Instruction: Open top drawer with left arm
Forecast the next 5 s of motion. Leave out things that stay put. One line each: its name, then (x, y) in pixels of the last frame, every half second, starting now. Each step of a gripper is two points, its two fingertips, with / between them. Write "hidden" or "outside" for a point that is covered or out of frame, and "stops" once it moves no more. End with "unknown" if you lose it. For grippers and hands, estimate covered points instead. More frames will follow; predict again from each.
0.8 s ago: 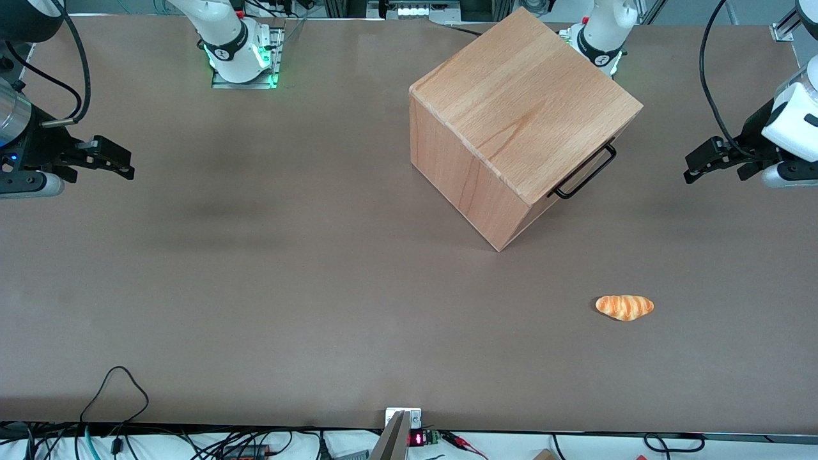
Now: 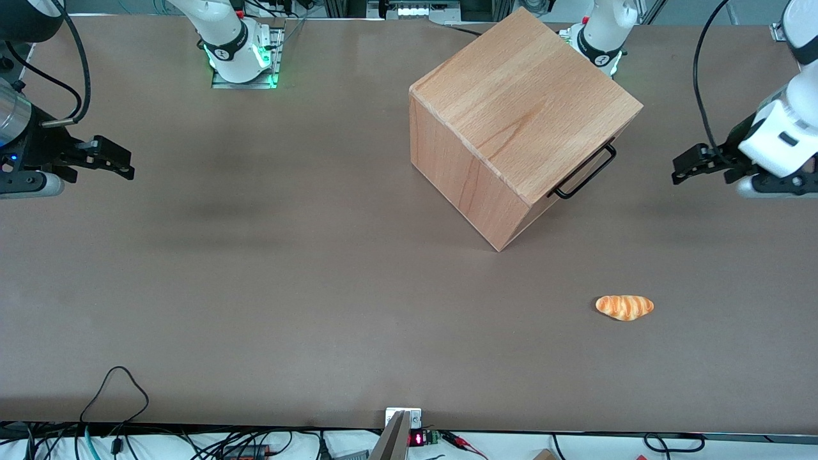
wooden top drawer with black handle: (527, 127) (527, 127) (527, 127) (527, 127) (527, 127) (527, 127) (527, 127) (527, 127) (539, 138) (576, 172) (591, 185)
gripper: (677, 178)/(725, 177) (649, 182)/(692, 196) (611, 179)/(646, 202) (591, 172)/(622, 199) (589, 170)/(618, 199) (589, 170)/(617, 200) (584, 173)/(610, 201) (581, 175)/(607, 204) (594, 191)/(622, 218) (632, 222)/(668, 245) (657, 238)/(697, 258)

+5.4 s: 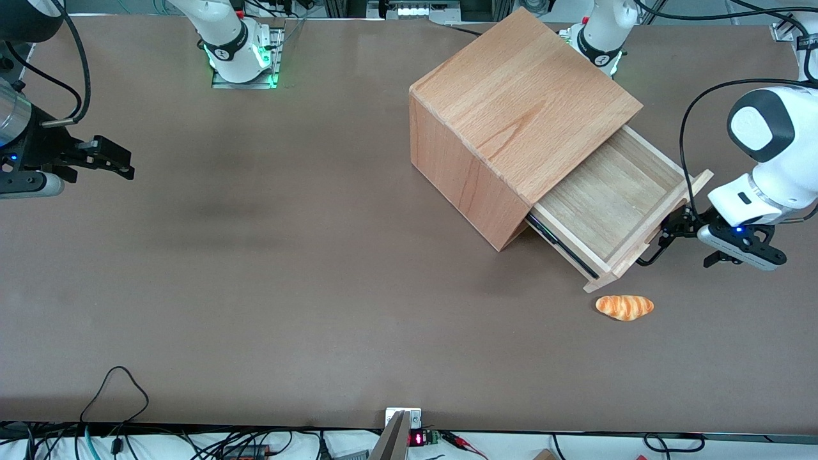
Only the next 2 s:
gripper: (663, 242)/(704, 261) (663, 239)/(702, 258) (672, 220)/(712, 240) (691, 194)/(735, 212) (717, 156)/(768, 163)

